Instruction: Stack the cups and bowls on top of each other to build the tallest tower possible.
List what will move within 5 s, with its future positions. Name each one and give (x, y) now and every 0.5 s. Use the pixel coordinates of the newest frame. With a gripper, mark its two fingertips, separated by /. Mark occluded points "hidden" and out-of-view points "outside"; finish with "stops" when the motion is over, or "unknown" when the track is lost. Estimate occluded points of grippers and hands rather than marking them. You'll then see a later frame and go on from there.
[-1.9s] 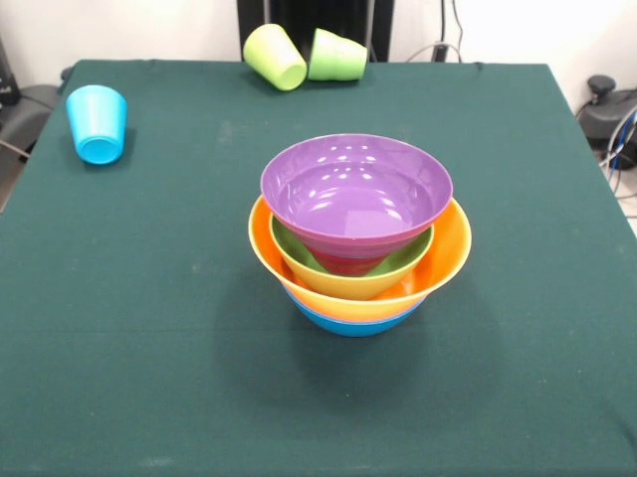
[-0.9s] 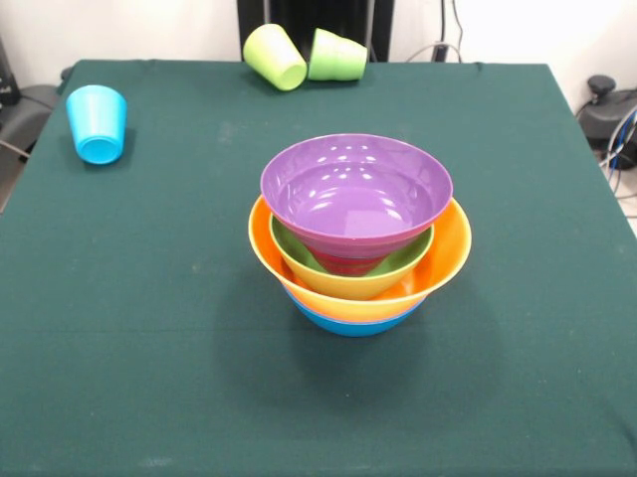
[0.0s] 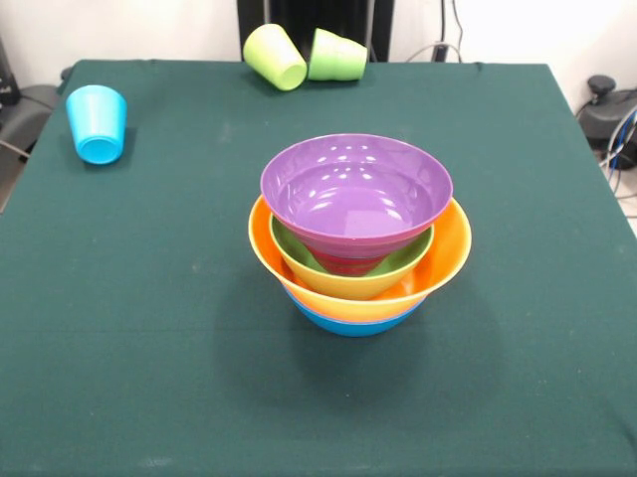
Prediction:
red cup: hidden hidden (213, 10) (246, 41) (279, 79) (301, 101) (322, 119) (357, 146) (385, 160) (379, 162) (371, 163)
gripper: outside outside (188, 11)/(188, 11) (221, 54)/(221, 54) (253, 92)/(253, 92) (275, 111)/(275, 111) (290, 133)/(290, 133) (339, 162)/(339, 162) (358, 170)/(358, 170) (343, 170)/(343, 170) (339, 170)/(339, 170)

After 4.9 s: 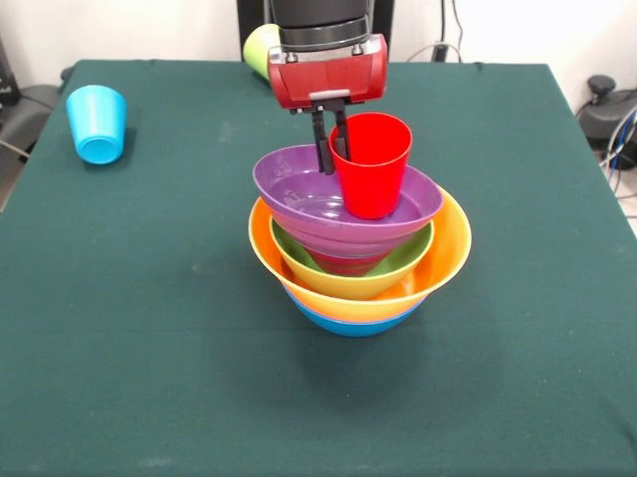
red cup: (371, 163) (369, 163) (361, 162) (329, 148) (287, 118) (277, 113) (291, 128) (368, 174) (371, 181) stops
gripper: (340, 170)/(340, 170) (338, 170)/(338, 170) (335, 170)/(335, 170) (301, 157)/(301, 157) (245, 117)/(245, 117) (238, 107)/(238, 107) (261, 105)/(218, 104) (256, 103)/(212, 102) (267, 101)/(223, 100) (294, 93)/(248, 93) (278, 95)/(233, 94)

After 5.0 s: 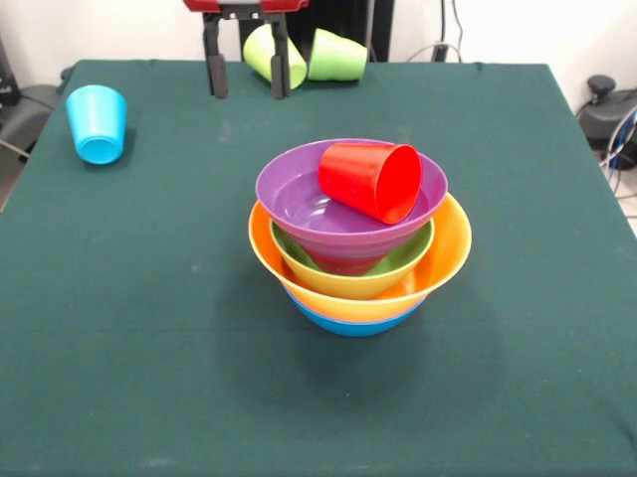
gripper: (279, 95)/(233, 94) (212, 78)/(171, 74) (166, 66)/(126, 59) (128, 85)/(90, 77) (106, 127)/(72, 119) (105, 155)/(75, 148) (106, 158)/(77, 151) (81, 84)/(46, 77) (82, 15)/(45, 8) outside (136, 3)/outside

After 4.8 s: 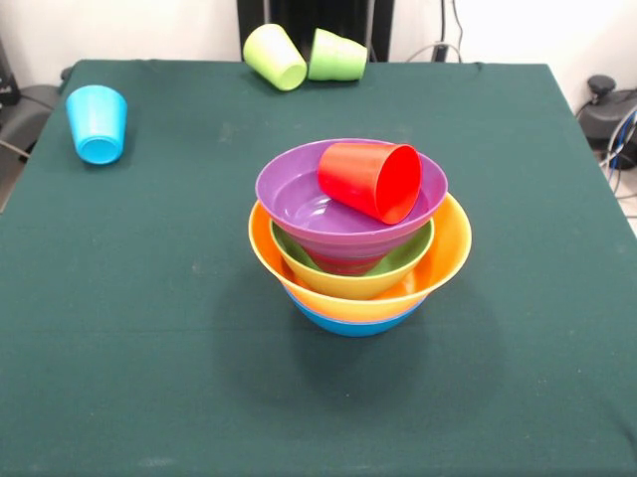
blue cup: (98, 123) (98, 123) (98, 123) (98, 123) (98, 123) (98, 123) (98, 123) (98, 123) (101, 126) (120, 141) (136, 165)
gripper: outside (153, 31)/(121, 29) (179, 65)/(150, 66) (179, 81)/(152, 82) (172, 85)/(145, 85) (147, 75)/(122, 74) (116, 69)/(94, 67) (115, 87)/(91, 88) (150, 110)/(123, 116) (192, 132)/(164, 144) (232, 148)/(203, 162)

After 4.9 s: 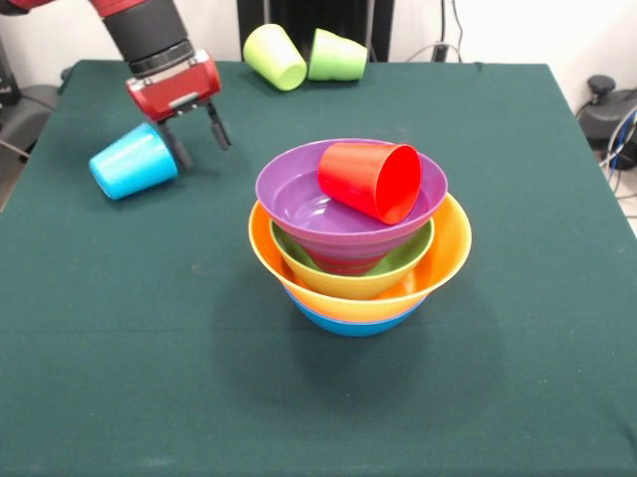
blue cup: (134, 163) (142, 174) (140, 171) (132, 161) (115, 145) (97, 133) (89, 129) (91, 130) (96, 132) (103, 137) (108, 140)
gripper: (226, 147)/(197, 161) (235, 149)/(202, 162) (175, 155)/(137, 165) (133, 154)/(91, 162) (123, 115)/(85, 116) (134, 90)/(99, 87) (130, 67)/(100, 61) (151, 57)/(123, 50) (188, 78)/(163, 74) (204, 90)/(179, 87) (196, 90)/(170, 86)

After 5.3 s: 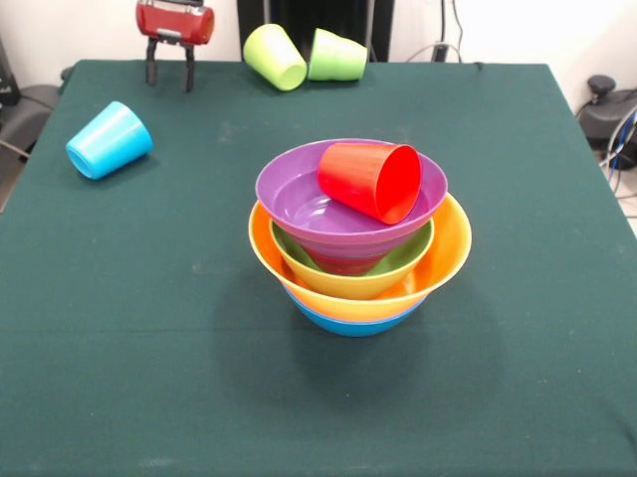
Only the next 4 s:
gripper: (183, 91)/(157, 85) (164, 93)/(138, 86) (146, 97)/(119, 90) (119, 107)/(91, 99) (99, 115)/(68, 108) (105, 126)/(72, 121) (89, 124)/(56, 118) (76, 119)/(46, 109) (70, 108)/(42, 99)

